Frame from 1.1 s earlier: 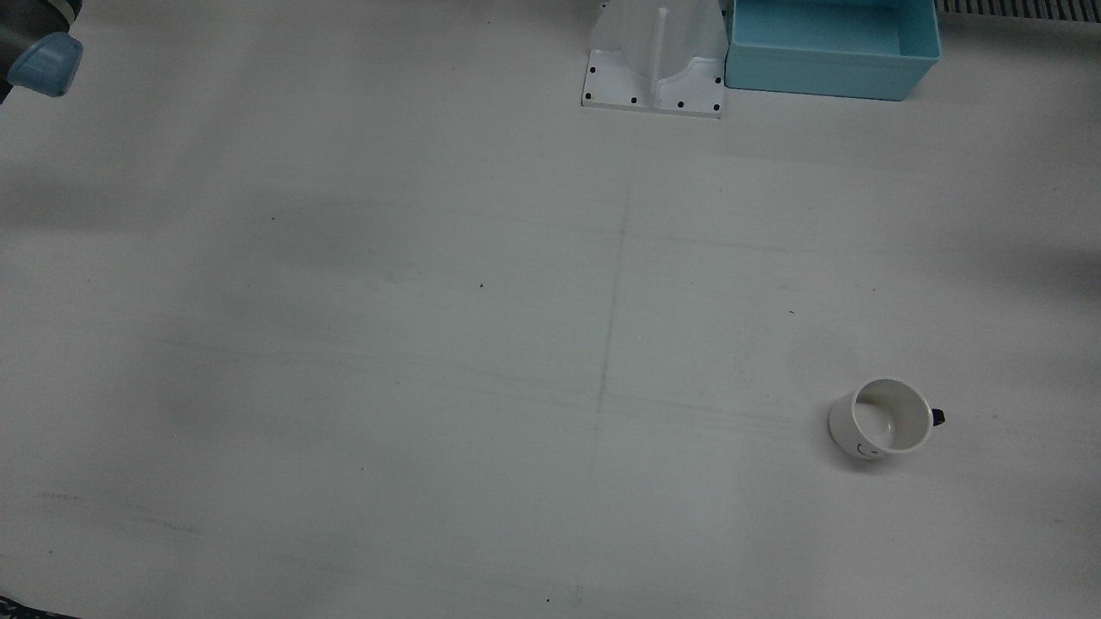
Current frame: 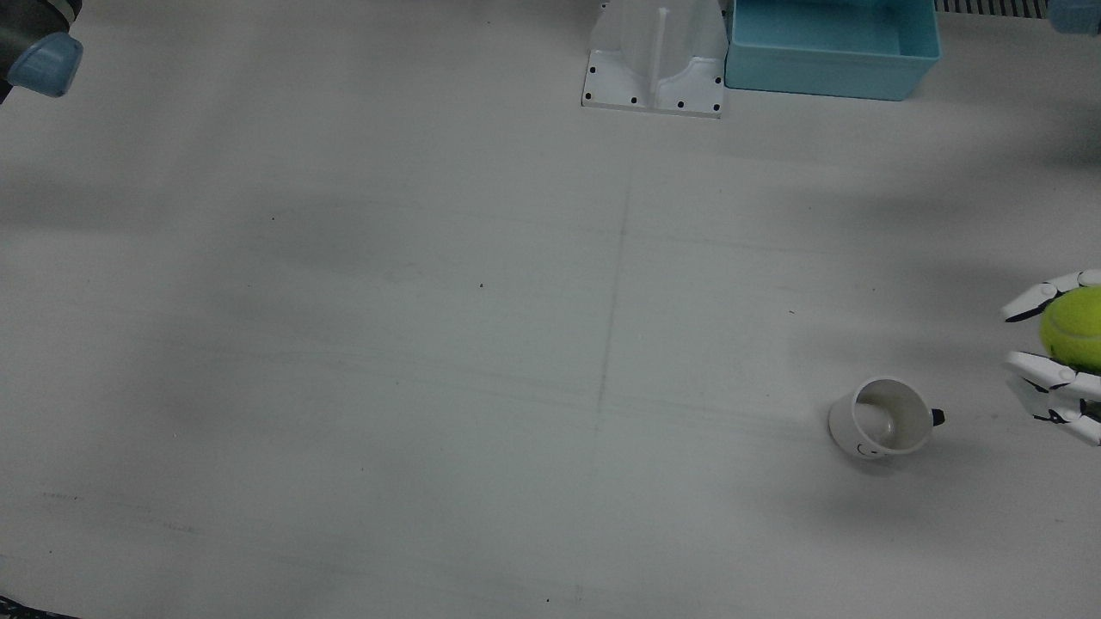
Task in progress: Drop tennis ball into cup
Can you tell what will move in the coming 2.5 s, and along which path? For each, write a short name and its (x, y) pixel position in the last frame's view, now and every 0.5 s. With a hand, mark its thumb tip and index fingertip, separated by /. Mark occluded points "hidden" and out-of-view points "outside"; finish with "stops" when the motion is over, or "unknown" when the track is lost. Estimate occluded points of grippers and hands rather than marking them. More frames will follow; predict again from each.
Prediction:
yellow-green tennis ball: (1080, 328) (1004, 362) (928, 396) (879, 419) stops
white and black robot hand: (1005, 316)/(1008, 358) (975, 325)/(978, 390) (946, 335)/(948, 423) (927, 340)/(929, 444) outside outside

